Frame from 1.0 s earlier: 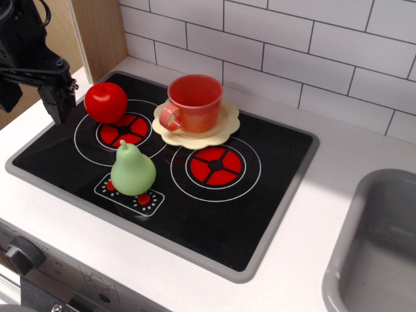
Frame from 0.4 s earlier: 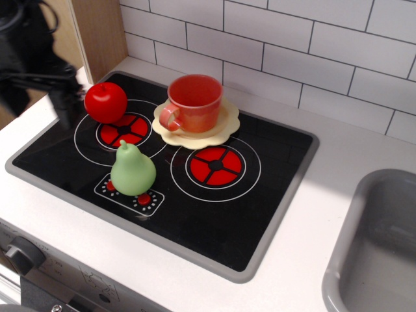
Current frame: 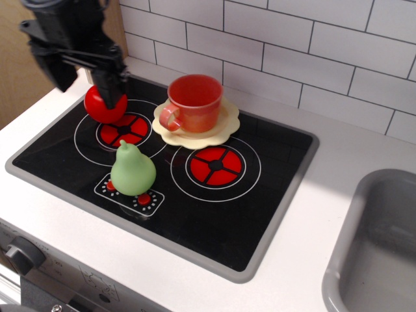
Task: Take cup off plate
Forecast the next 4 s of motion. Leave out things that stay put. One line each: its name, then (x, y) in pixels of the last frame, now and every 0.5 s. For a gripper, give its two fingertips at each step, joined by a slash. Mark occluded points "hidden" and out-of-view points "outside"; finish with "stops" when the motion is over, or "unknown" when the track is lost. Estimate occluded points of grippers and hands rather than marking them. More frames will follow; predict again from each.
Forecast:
red cup: (192, 104) (192, 104) (192, 104) (193, 104) (195, 97) (200, 101) (208, 118) (206, 167) (200, 181)
black gripper: (64, 90)/(111, 108) (108, 102)/(150, 124) (128, 103)/(169, 128) (147, 118)/(177, 138) (160, 122)/(178, 134) (162, 132)/(178, 141) (164, 153)/(180, 162) (157, 205)/(173, 216) (156, 222)/(172, 232)

